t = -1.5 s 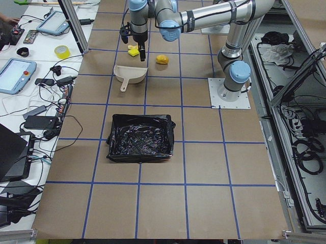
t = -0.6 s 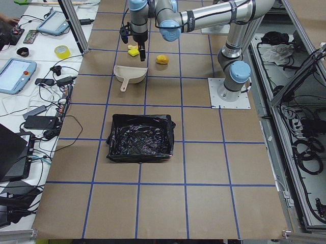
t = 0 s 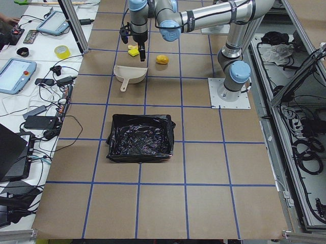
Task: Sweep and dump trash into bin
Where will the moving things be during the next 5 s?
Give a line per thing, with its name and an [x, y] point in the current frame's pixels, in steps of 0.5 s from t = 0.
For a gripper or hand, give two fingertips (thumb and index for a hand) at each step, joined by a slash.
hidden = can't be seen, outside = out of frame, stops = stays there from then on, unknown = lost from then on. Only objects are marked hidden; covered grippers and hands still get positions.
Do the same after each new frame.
hand brush with black bristles: hidden hidden hidden hidden hidden hidden [142, 13] [143, 24] [144, 35] hidden hidden
yellow-green sponge: [134, 52] [134, 52] [134, 52] [134, 52] [134, 52] hidden hidden hidden hidden [129, 65] [130, 67]
robot's left gripper: [143, 61]/[141, 49] [143, 61]/[141, 49] [143, 61]/[141, 49] [143, 60]/[141, 48] [140, 62]/[141, 50] [130, 70]/[138, 60] [117, 77]/[131, 75] [115, 83]/[128, 83] [117, 85]/[129, 85] [120, 86]/[128, 87] [122, 87]/[127, 87]
robot's right gripper: outside outside outside [160, 8]/[156, 3] [159, 9]/[157, 6] [158, 8]/[157, 7] [157, 9]/[156, 7] [159, 22]/[159, 19] [162, 37]/[162, 34] [158, 50]/[158, 48] [159, 65]/[158, 63]

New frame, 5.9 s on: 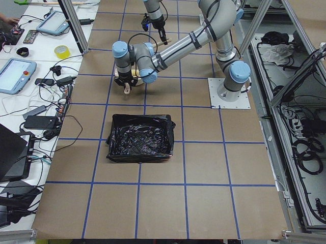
beige dustpan: [129, 77] [139, 76] [149, 76] [155, 75] [156, 75] [156, 75] [156, 75] [152, 75] [149, 74] [143, 80] [135, 90]
hand brush with black bristles: [152, 47] hidden hidden hidden [163, 61] [158, 58] [154, 53] [148, 36] [142, 19] [139, 10] [137, 8]
yellow-green sponge: [132, 73] hidden hidden hidden hidden hidden hidden hidden [141, 75] [138, 81] [133, 92]
orange potato-shaped lump: hidden hidden hidden [160, 64] [158, 69] [158, 70] [158, 71] hidden hidden hidden hidden
robot's left gripper: [127, 89]/[132, 89] [140, 87]/[145, 87] [149, 86]/[154, 86] [153, 86]/[158, 86] [154, 86]/[159, 86] [154, 87]/[159, 86] [154, 87]/[158, 86] [152, 86]/[157, 86] [150, 88]/[155, 87] [146, 90]/[151, 88] [148, 104]/[153, 102]
robot's right gripper: [167, 43]/[167, 41] [185, 33]/[185, 30] [196, 42]/[197, 39] [188, 57]/[189, 55] [179, 68]/[179, 66] [179, 64]/[179, 62] [176, 53]/[176, 50] [165, 32]/[165, 29] [158, 15]/[158, 13] [153, 8]/[153, 6] [151, 6]/[151, 5]

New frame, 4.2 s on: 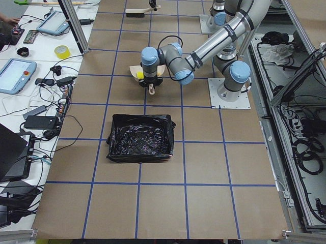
beige dustpan: [148, 74] [140, 84] [135, 98] [138, 120] [139, 128] [139, 127] [139, 126] [135, 122] [129, 114] [126, 94] [124, 78]
yellow-green sponge: [141, 75] [136, 86] [134, 100] [138, 122] hidden hidden hidden hidden [129, 135] stops
pale yellow croissant: hidden hidden [143, 98] [148, 118] [146, 127] [142, 129] [138, 132] [135, 133] stops
human hand: [16, 23]/[20, 20] [16, 23]/[20, 20] [16, 23]/[20, 20] [16, 23]/[20, 20] [18, 24]/[23, 22] [22, 27]/[27, 25] [25, 29]/[32, 28] [27, 31]/[34, 30] [28, 31]/[34, 33] stops
robot's left gripper: [149, 89]/[154, 88] [145, 93]/[151, 91] [151, 114]/[157, 111] [158, 137]/[164, 133] [161, 148]/[168, 145] [144, 140]/[152, 138] [135, 132]/[143, 131] [129, 118]/[137, 117] [118, 112]/[126, 113] [113, 100]/[120, 101] [113, 81]/[119, 82]
robot's right gripper: [156, 11]/[156, 9] [151, 7]/[151, 5] [152, 8]/[152, 6] [153, 9]/[154, 7] [151, 8]/[152, 2] outside outside outside stops

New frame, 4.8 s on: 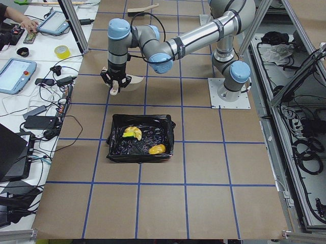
beige dustpan: [125, 82] [124, 74] [123, 66] [123, 59] [125, 59] [127, 59] [127, 59] [127, 62] [128, 65] [128, 68] [128, 71]
robot's left gripper: [113, 88]/[119, 90] [116, 75]/[121, 76] [118, 72]/[123, 71] [120, 70]/[125, 70] [123, 69]/[128, 69] [124, 70]/[129, 70] [125, 70]/[129, 69] [124, 70]/[129, 70] [124, 70]/[128, 70] [121, 80]/[126, 80] [121, 84]/[126, 84]

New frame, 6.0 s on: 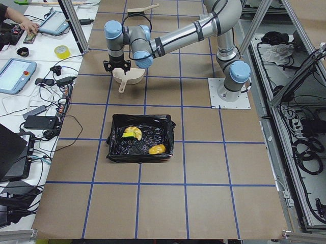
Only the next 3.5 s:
human hand: [28, 33]/[35, 34] [28, 32]/[34, 33] [28, 32]/[34, 33] [28, 32]/[35, 33] [27, 30]/[33, 31] [24, 27]/[30, 27] [22, 24]/[27, 23] [23, 23]/[28, 22]
robot's left gripper: [114, 74]/[125, 73] [118, 58]/[131, 54] [126, 49]/[137, 41] [133, 50]/[140, 40] [136, 49]/[140, 39] [140, 48]/[141, 38] [145, 45]/[146, 35] [147, 43]/[149, 33]

